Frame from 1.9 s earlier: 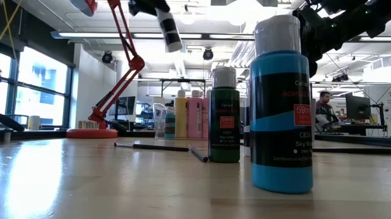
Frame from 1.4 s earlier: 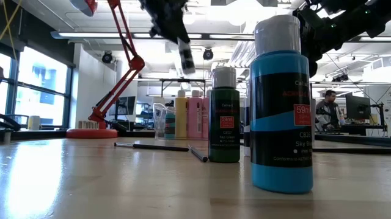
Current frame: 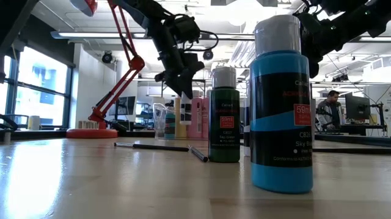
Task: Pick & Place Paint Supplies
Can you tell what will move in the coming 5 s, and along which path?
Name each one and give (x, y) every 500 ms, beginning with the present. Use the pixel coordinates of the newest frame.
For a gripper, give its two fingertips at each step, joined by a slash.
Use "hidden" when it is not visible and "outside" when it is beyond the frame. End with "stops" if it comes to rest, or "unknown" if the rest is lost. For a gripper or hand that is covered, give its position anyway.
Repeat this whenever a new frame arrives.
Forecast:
white paint bottle: (186, 108) (183, 115) (183, 118) (181, 121) stops
robot's left gripper: (185, 100)/(190, 99) (181, 106)/(187, 106) (181, 109)/(187, 109) (181, 109)/(189, 109) (182, 108)/(190, 108) (182, 105)/(190, 105) (189, 96)/(196, 94) (195, 94)/(196, 94) (195, 91)/(196, 90) (162, 69)/(162, 69) (179, 81)/(179, 81)

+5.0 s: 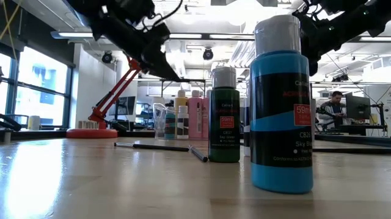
robot's left gripper: (179, 81)/(179, 81) (192, 88)/(192, 88) (190, 93)/(190, 93) (185, 102)/(185, 102) (183, 106)/(183, 106) (183, 105)/(183, 105) (183, 105)/(183, 105) (189, 112)/(189, 112) (187, 112)/(187, 112) (185, 111)/(185, 111) (184, 114)/(184, 114)

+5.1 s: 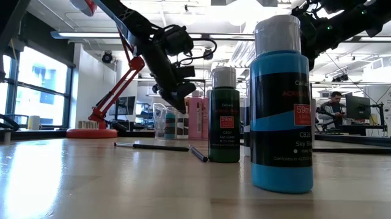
robot's left gripper: (184, 114)/(184, 114) (180, 113)/(180, 113) (183, 114)/(183, 114) (178, 115)/(178, 115) (180, 113)/(180, 113) (182, 121)/(182, 121) (191, 101)/(191, 101) (169, 104)/(169, 104) (164, 101)/(164, 101) (154, 99)/(154, 99) (162, 99)/(162, 99)

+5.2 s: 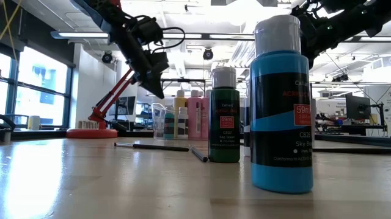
robot's left gripper: (162, 99)/(162, 99) (163, 109)/(163, 109) (161, 109)/(161, 109) (163, 114)/(163, 114) (163, 111)/(163, 111) (167, 101)/(167, 101) (155, 86)/(155, 86) (148, 79)/(148, 79) (161, 41)/(161, 41) (164, 58)/(163, 57) (180, 48)/(171, 36)

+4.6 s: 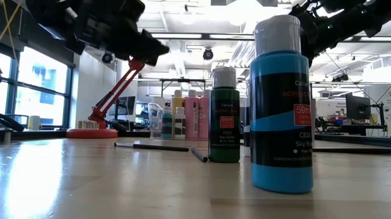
robot's left gripper: (166, 50)/(162, 48) (182, 50)/(173, 38) (188, 29)/(178, 20) (204, 47)/(191, 37) (217, 46)/(206, 34) (221, 67)/(209, 55) (226, 76)/(213, 64) (228, 97)/(214, 87) (229, 97)/(216, 86) (230, 96)/(217, 85) (234, 93)/(222, 81)

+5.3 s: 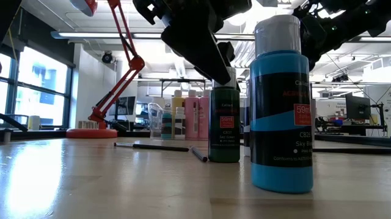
dark green paint bottle: (224, 117) (225, 117) (212, 116) (203, 88) (196, 78) (195, 78) (191, 86) (185, 102) (190, 107) (191, 113) (190, 118)
black and silver pen: (198, 154) (198, 154) (192, 154) (186, 153) stops
robot's left gripper: (233, 93)/(222, 82) (232, 91)/(227, 83) (222, 90)/(216, 82) (215, 68)/(210, 64) (199, 56)/(197, 54) (192, 57)/(193, 56) (191, 81)/(193, 81) (184, 95)/(188, 95) (188, 97)/(192, 96) (192, 104)/(196, 103) (187, 111)/(191, 111)

